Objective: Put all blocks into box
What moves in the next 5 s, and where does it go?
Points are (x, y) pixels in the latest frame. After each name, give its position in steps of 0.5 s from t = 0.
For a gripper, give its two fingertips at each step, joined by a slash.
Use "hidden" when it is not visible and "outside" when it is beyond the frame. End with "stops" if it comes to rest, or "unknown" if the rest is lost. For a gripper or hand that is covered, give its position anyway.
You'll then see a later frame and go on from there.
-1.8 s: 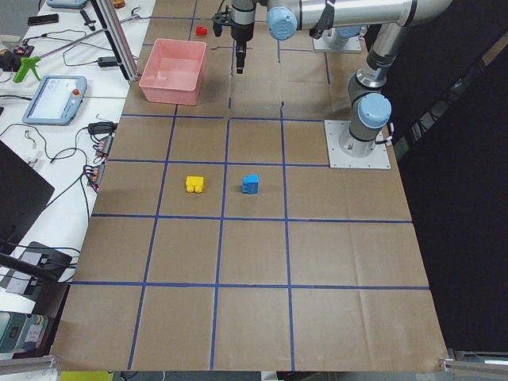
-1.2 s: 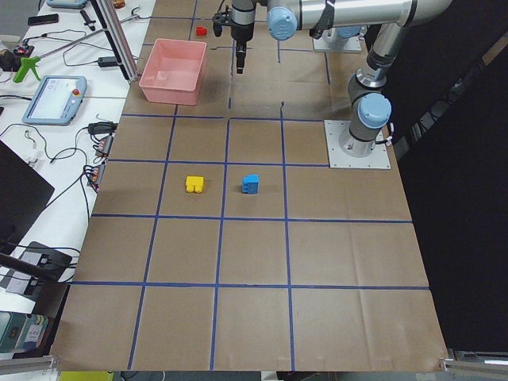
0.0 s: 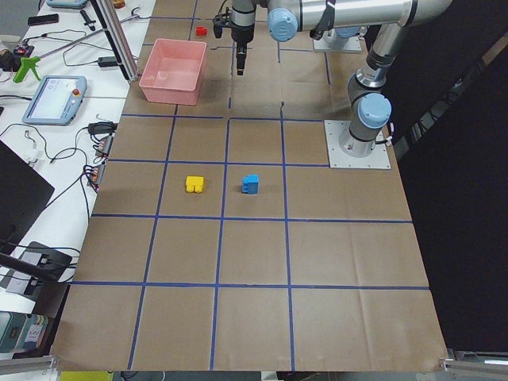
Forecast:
blue block: (250, 184) (250, 184) (250, 184) (250, 184) (250, 184) (250, 184) (250, 184) (250, 184) (251, 185) (243, 172) (216, 127)
robot's left gripper: (240, 75)/(241, 60) (235, 94)/(237, 77) (240, 128)/(240, 109) (244, 162)/(243, 141) (240, 180)/(239, 159) (245, 184)/(244, 164) (247, 190)/(246, 170) (254, 192)/(253, 178) (257, 190)/(256, 182) (241, 158)/(243, 151) (217, 119)/(221, 112)
robot's right gripper: outside outside outside outside outside (246, 1)/outside (246, 8)/outside (248, 13)/(250, 5) (249, 14)/(251, 6) (249, 14)/(251, 8) (243, 5)/outside

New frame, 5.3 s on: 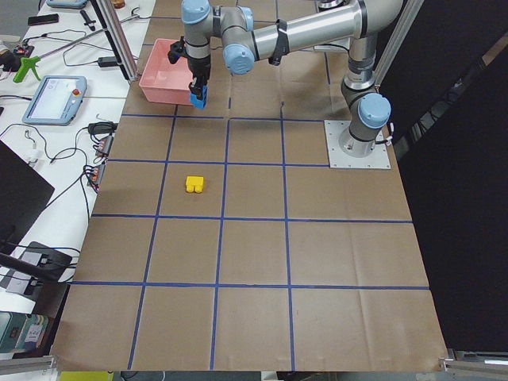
blue block: (198, 97) (186, 78) (176, 66) (174, 65) (176, 69) (179, 74) (182, 78) hidden hidden hidden hidden
robot's left gripper: (201, 100)/(205, 94) (184, 79)/(186, 74) (179, 66)/(180, 61) (175, 67)/(176, 62) (179, 69)/(181, 61) (178, 66)/(183, 54) (193, 86)/(196, 72) (205, 109)/(208, 94) (201, 137)/(203, 120) (196, 159)/(197, 141) (191, 176)/(191, 158)
robot's right gripper: outside outside outside outside outside outside (204, 2)/outside (190, 30)/(192, 21) (182, 53)/(185, 45) (177, 56)/(181, 46) (182, 63)/(186, 55)

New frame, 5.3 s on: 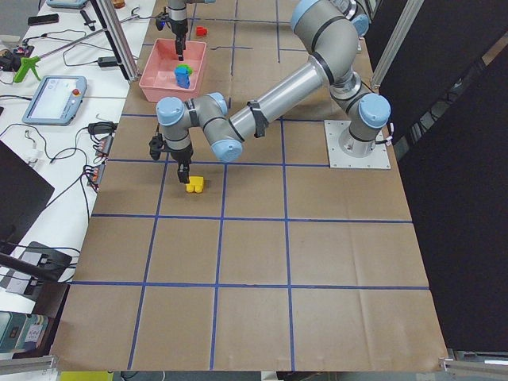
yellow block: (194, 184) (194, 184) (194, 184) (194, 183) (194, 182) (194, 173) (194, 143) (195, 104) (187, 86) (180, 74) (174, 74)
robot's left gripper: (187, 183)/(189, 165) (192, 188)/(193, 170) (193, 190)/(195, 172) (195, 191)/(196, 175) (196, 189)/(197, 177) (194, 178)/(195, 166) (199, 150)/(199, 138) (196, 113)/(198, 102) (187, 93)/(190, 82) (178, 74)/(180, 64) (175, 73)/(177, 62)
robot's right gripper: (183, 60)/(185, 50) (183, 45)/(186, 35) (185, 17)/(188, 8) (195, 11)/(195, 1) (201, 22)/(202, 13) (205, 33)/(203, 23) (206, 36)/(204, 27) (205, 35)/(204, 28) (204, 34)/(204, 30) (200, 29)/(200, 25) (195, 10)/(195, 6)

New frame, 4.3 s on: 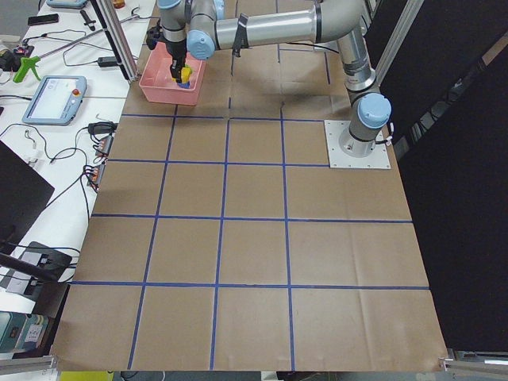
yellow block: (182, 75) (176, 74) (170, 73) hidden hidden hidden hidden hidden hidden hidden hidden
robot's left gripper: (179, 79)/(182, 69) (177, 71)/(179, 61) (171, 78)/(173, 68) (167, 79)/(168, 69) (168, 79)/(169, 68) (168, 75)/(170, 61) (178, 72)/(184, 57) (212, 75)/(216, 61) (229, 74)/(233, 59) stops
robot's right gripper: (203, 32)/(203, 28) (196, 17)/(196, 13) outside outside (199, 1)/outside (199, 2)/outside (197, 11)/(198, 6) (186, 35)/(188, 31) (181, 53)/(184, 49) (181, 57)/(186, 46) (183, 59)/(189, 48)

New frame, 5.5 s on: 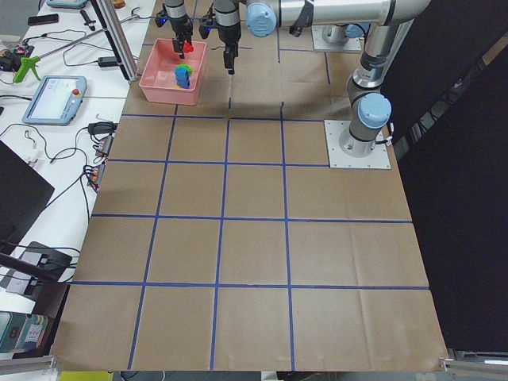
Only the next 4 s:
red block: (187, 48) (186, 52) (185, 57) stops
robot's right gripper: (184, 59)/(192, 48) (182, 57)/(187, 46) (179, 57)/(177, 46) (178, 39)/(177, 28) (188, 11)/outside outside outside stops

